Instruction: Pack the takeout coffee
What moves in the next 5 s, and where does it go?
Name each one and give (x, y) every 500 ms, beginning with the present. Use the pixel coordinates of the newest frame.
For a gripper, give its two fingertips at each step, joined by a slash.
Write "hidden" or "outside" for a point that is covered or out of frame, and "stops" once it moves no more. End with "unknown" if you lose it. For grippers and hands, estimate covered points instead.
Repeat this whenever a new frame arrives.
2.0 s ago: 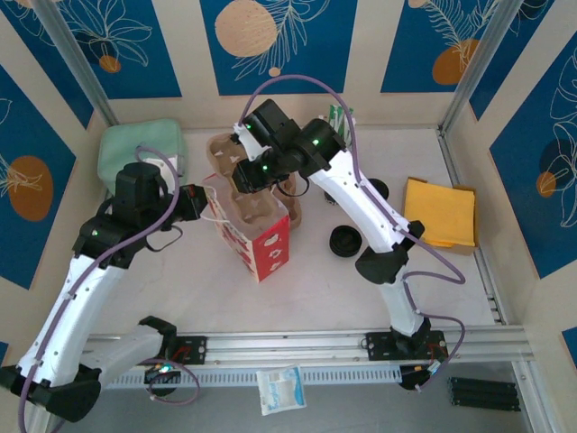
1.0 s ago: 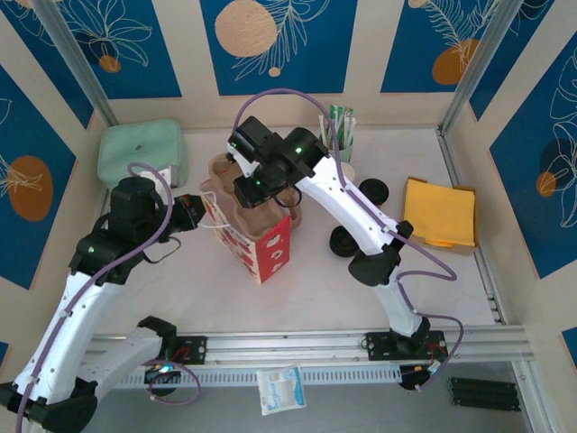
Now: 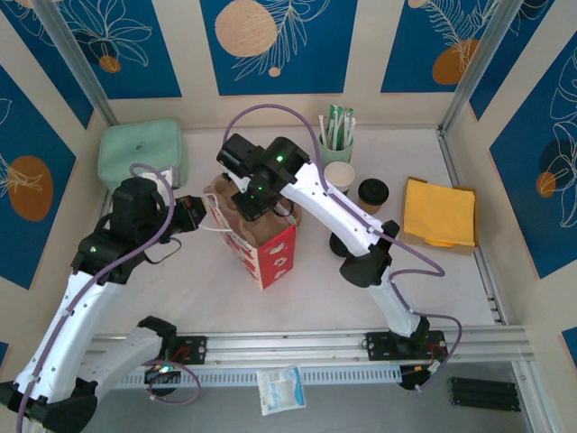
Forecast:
cardboard cup carrier: (248, 212) (249, 215) (250, 218) (252, 220) (253, 223) (254, 227) (255, 229) (255, 231) (255, 235) (256, 238) (255, 242)
robot's right gripper: (251, 212)/(257, 208) (253, 217)/(258, 212) (252, 221)/(258, 216) (254, 225)/(260, 221) (252, 228)/(258, 223) (253, 228)/(260, 223) (255, 233)/(261, 228) (255, 235)/(262, 231) (256, 242)/(263, 238) (258, 246)/(265, 242) (259, 251)/(265, 248)

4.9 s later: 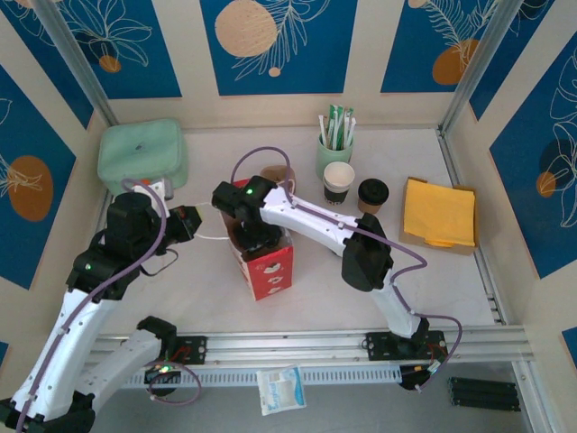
robot's left gripper: (198, 211)/(199, 211) (198, 211)/(199, 211) (198, 211)/(199, 211) (198, 210)/(199, 210) (199, 209)/(200, 209) (200, 209)/(200, 209) (200, 209)/(201, 209) (201, 209)/(202, 209) (202, 205)/(203, 205) (201, 203)/(206, 202) (195, 198)/(211, 193)
robot's right gripper: (258, 250)/(265, 246) (256, 254)/(267, 249) (252, 254)/(270, 246) (246, 247)/(265, 239) (240, 238)/(260, 229) (240, 237)/(260, 226) (242, 237)/(262, 225) (244, 237)/(265, 225) (244, 237)/(265, 224) (247, 232)/(269, 219) (263, 234)/(285, 222)

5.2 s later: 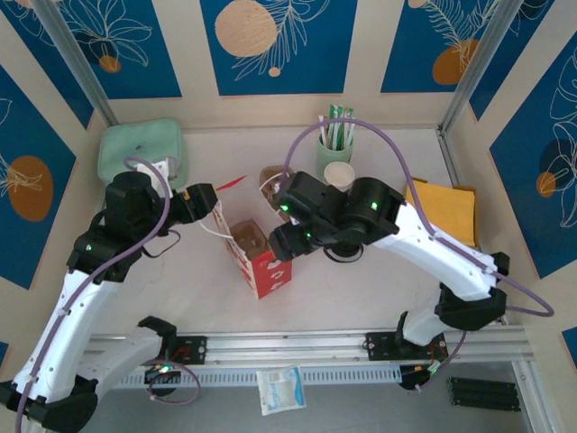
red paper bag: (253, 237) (253, 237) (245, 231) (239, 227) stops
cardboard cup carrier: (254, 248) (254, 248) (248, 244) (243, 240) stops
robot's left gripper: (192, 194)/(213, 189) (185, 181)/(215, 175) (184, 179)/(214, 174) (184, 180)/(214, 174) (196, 170)/(225, 165) (240, 162)/(270, 163) (279, 150)/(309, 157) (307, 161)/(336, 174) (311, 167)/(340, 181) stops
robot's right gripper: (279, 244)/(301, 233) (298, 282)/(318, 274) (277, 285)/(296, 279) (269, 275)/(288, 270) (314, 247)/(335, 247) (349, 206)/(374, 212) (364, 185)/(388, 194) (371, 184)/(393, 192) (365, 182)/(388, 188) (364, 185)/(388, 189) (365, 188)/(389, 191)

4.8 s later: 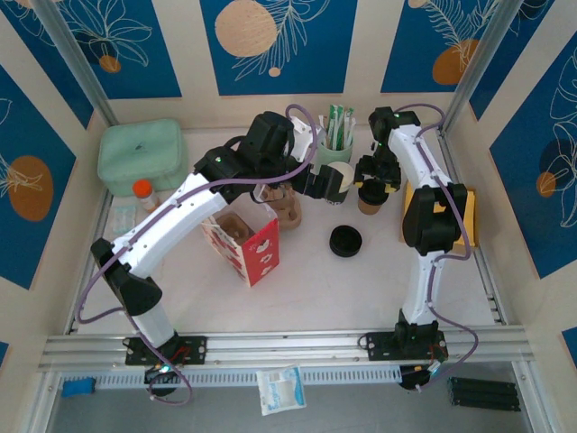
robot's left gripper: (312, 168)/(340, 182) (313, 169)/(341, 183) (313, 169)/(342, 183) (314, 170)/(342, 184) (316, 172)/(344, 186) (318, 172)/(346, 186) (321, 172)/(349, 186) stops

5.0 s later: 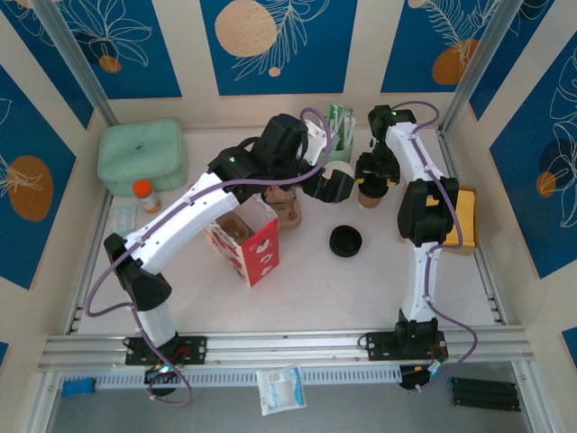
brown coffee cup with black lid: (372, 191) (373, 192) (376, 193) (373, 195) (357, 202) (337, 206) (318, 204) (291, 205) (262, 207) (243, 209) (239, 213)
robot's left gripper: (323, 173)/(351, 187) (323, 173)/(351, 187) (318, 172)/(347, 186) (302, 170)/(333, 185) (289, 173)/(320, 189) (265, 176)/(298, 192) (222, 175)/(260, 187) (170, 178)/(209, 177) (162, 193)/(199, 187) (171, 198)/(200, 194) (181, 200)/(197, 199)
robot's right gripper: (365, 183)/(387, 185) (367, 183)/(387, 185) (372, 182)/(392, 184) (367, 187)/(389, 188) (351, 198)/(373, 197) (326, 211)/(349, 206) (313, 204)/(337, 196) (283, 192)/(307, 182) (249, 200)/(272, 190) (237, 203)/(260, 194) (233, 209)/(255, 199)

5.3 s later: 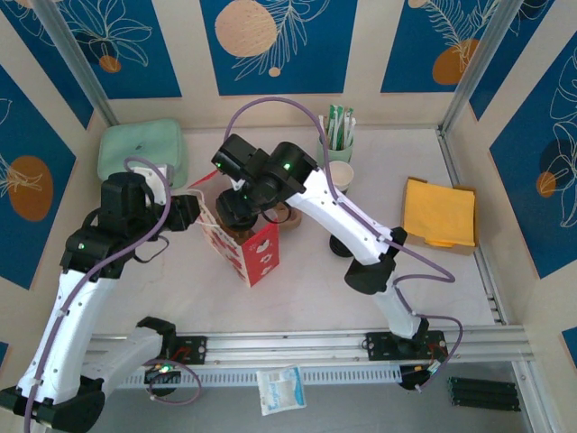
brown coffee cup with black lid: (236, 216) (236, 220) (236, 225) (237, 228) (237, 231) (237, 232) hidden hidden hidden hidden hidden
robot's left gripper: (184, 202)/(196, 201) (192, 205)/(194, 205) stops
robot's right gripper: (230, 214)/(251, 204) (230, 217)/(252, 207) (230, 223)/(251, 212) (232, 228)/(252, 216) (235, 230)/(254, 218) (237, 232)/(254, 217) (234, 239)/(250, 223) (237, 238)/(253, 223) (240, 239)/(257, 224) stops

